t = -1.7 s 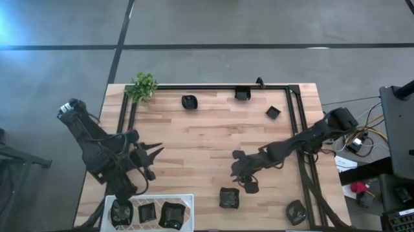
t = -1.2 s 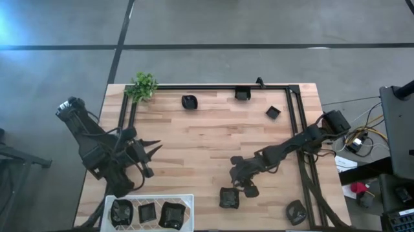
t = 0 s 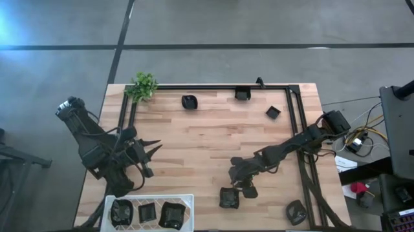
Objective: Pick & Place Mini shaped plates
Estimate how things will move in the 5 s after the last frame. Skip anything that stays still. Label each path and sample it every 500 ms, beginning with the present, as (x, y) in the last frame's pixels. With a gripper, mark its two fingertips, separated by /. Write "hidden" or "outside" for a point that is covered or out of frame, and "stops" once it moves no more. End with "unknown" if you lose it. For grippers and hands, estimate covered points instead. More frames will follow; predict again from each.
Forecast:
black square plate: (229, 198) (230, 197) (231, 195) (230, 189) (221, 160) (201, 131) (189, 126) (178, 121) stops
robot's left gripper: (161, 141)/(162, 144) (161, 141)/(162, 144) (160, 140)/(162, 144) (160, 140)/(162, 144) (160, 138)/(162, 142) (159, 134)/(162, 140) (161, 126)/(165, 131) (164, 121)/(168, 126) (166, 117)/(170, 122) (169, 118)/(170, 119) (169, 119)/(169, 119)
robot's right gripper: (232, 188)/(231, 185) (232, 190)/(230, 186) (231, 189)/(231, 186) (228, 181)/(228, 181) (222, 152)/(222, 152) (204, 122)/(204, 122) (187, 113)/(187, 113) (184, 112)/(184, 112) stops

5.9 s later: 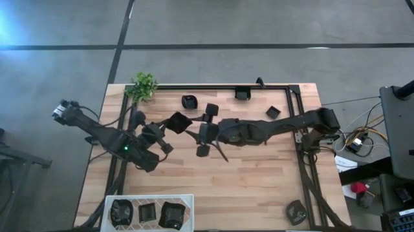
black square plate: (179, 122) (173, 144) (168, 165) (169, 195) (172, 205) (173, 210) (173, 211) stops
robot's left gripper: (169, 119)/(169, 119) (167, 127)/(167, 127) (164, 153)/(164, 153) (169, 184)/(169, 184) (171, 197)/(171, 197) (173, 199)/(173, 199) (173, 199)/(172, 201) (172, 198)/(170, 202) (172, 195)/(170, 198) (177, 195)/(176, 198) (176, 193)/(174, 196)
robot's right gripper: (185, 129)/(188, 119) (197, 137)/(199, 126) (206, 136)/(208, 125) stops

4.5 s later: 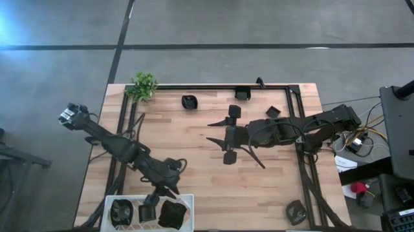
robot's left gripper: (177, 195)/(176, 198) (176, 193)/(174, 196) (172, 200)/(170, 203) (173, 201)/(170, 204) (179, 182)/(178, 185) (185, 144)/(186, 147) (188, 132)/(190, 134) (182, 122)/(184, 124) (179, 117)/(181, 117) (180, 114)/(182, 114) (188, 117)/(189, 119)
robot's right gripper: (207, 137)/(208, 126) (207, 137)/(208, 126) (207, 137)/(208, 126) (207, 137)/(208, 126) (207, 137)/(208, 126) (215, 124)/(217, 114) (224, 107)/(228, 98) (226, 99)/(229, 92) stops

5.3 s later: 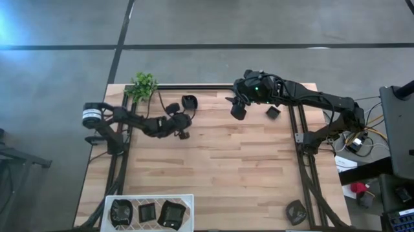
black rounded dish: (190, 102) (190, 102) (190, 102) (190, 102) (190, 102) (190, 103) (189, 110) (176, 133) (166, 150) (158, 165) (151, 169)
robot's left gripper: (187, 114)/(187, 116) (185, 109)/(186, 111) (188, 107)/(189, 110) (191, 107)/(192, 109) (190, 106)/(191, 108) (191, 108)/(191, 109) (191, 115)/(191, 115) (177, 140)/(177, 140) (163, 161)/(163, 161) (154, 172)/(154, 172) (136, 185)/(136, 185)

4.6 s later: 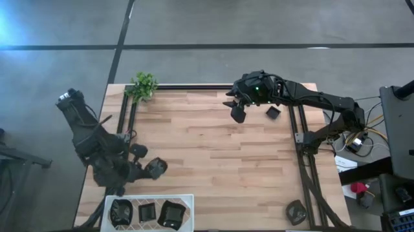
black rounded dish: (156, 168) (150, 169) (156, 155) (163, 153) (164, 148) (168, 135) (172, 125) (174, 118) (175, 115) stops
robot's left gripper: (151, 177)/(151, 177) (135, 184)/(135, 184) (151, 164)/(151, 164) (163, 151)/(163, 151) (159, 164)/(159, 164) (167, 143)/(167, 143) (173, 130)/(173, 130) (174, 126)/(174, 126) (175, 124)/(175, 124) (176, 122)/(176, 122) (177, 120)/(177, 120)
robot's right gripper: (223, 103)/(226, 96) (223, 103)/(225, 95) (207, 109)/(209, 101) (196, 119)/(196, 111) (198, 123)/(197, 114) (190, 120)/(190, 111) (187, 118)/(188, 109) (185, 115)/(186, 105) (185, 111)/(187, 102) stops

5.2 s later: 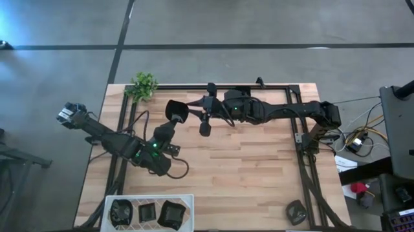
black rounded dish: (177, 111) (177, 113) (178, 114) (178, 115) (179, 114) (181, 111) (182, 107) (182, 102) stops
robot's left gripper: (177, 119)/(177, 119) (177, 119)/(177, 119) (177, 119)/(177, 119) (177, 118)/(176, 119) (177, 118)/(177, 120) (176, 121)/(177, 123) (176, 122)/(177, 125) (169, 117)/(171, 120) (165, 112)/(168, 114) (165, 108)/(169, 110) (172, 108)/(176, 110)
robot's right gripper: (186, 108)/(187, 104) (186, 106)/(186, 106) (186, 106)/(186, 106) (186, 107)/(186, 107) (187, 105)/(187, 105) (188, 102)/(188, 102) (189, 98)/(189, 98) (190, 94)/(190, 94) stops

